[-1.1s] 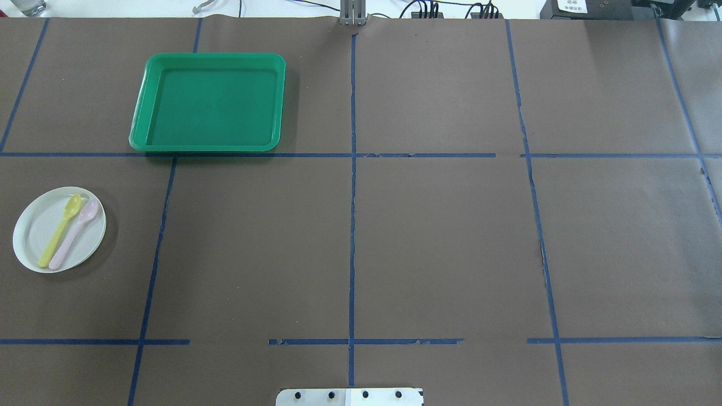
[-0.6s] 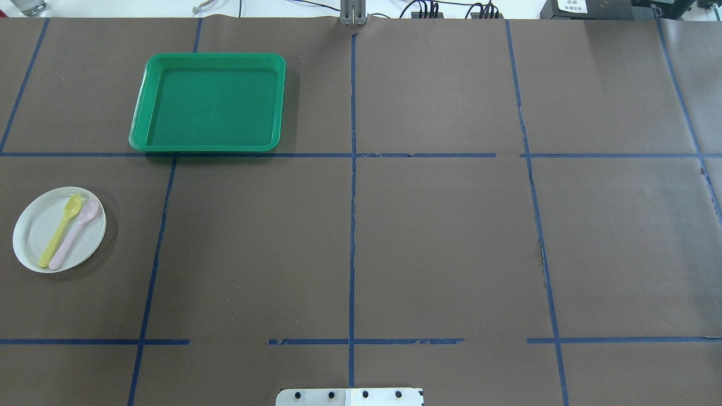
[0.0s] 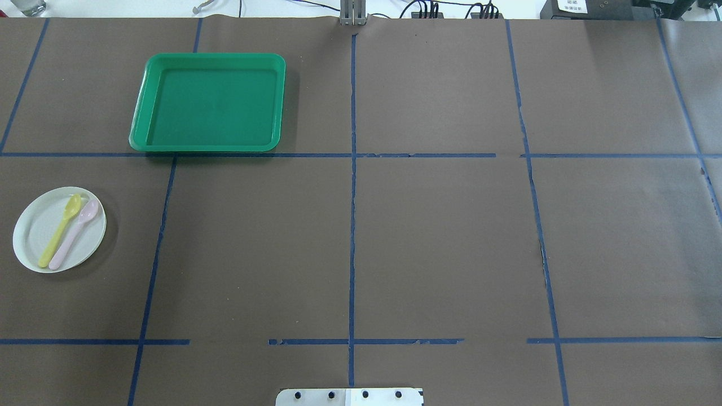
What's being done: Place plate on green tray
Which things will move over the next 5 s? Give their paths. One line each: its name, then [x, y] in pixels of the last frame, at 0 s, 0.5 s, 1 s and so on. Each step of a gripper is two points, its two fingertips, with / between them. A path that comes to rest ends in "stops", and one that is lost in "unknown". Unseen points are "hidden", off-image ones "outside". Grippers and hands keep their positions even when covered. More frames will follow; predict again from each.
white plate with two plastic spoons: [60, 230] [60, 230] [60, 230] [60, 230] [60, 230] [60, 230] [63, 224] [84, 204] [124, 169] [163, 134] [187, 114]
robot's left gripper: outside outside outside outside outside/[20, 221] [5, 221]/[35, 220] [25, 220]/[31, 220] [35, 214]/[37, 213] [69, 195]/[70, 194] [128, 140]/[129, 140] [151, 115]/[152, 115]

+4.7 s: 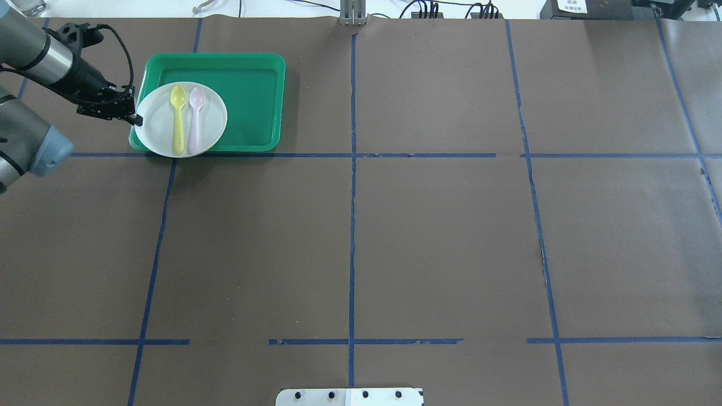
white plate with two plastic spoons: [180, 120] [192, 110] [204, 100] [209, 98] stops
robot's left gripper: [141, 124]/[141, 124] [157, 113]/[158, 113] [169, 107]/[170, 106] [165, 106]/[181, 101] [142, 112]/[169, 104] [59, 105]/[90, 101] outside outside outside outside outside

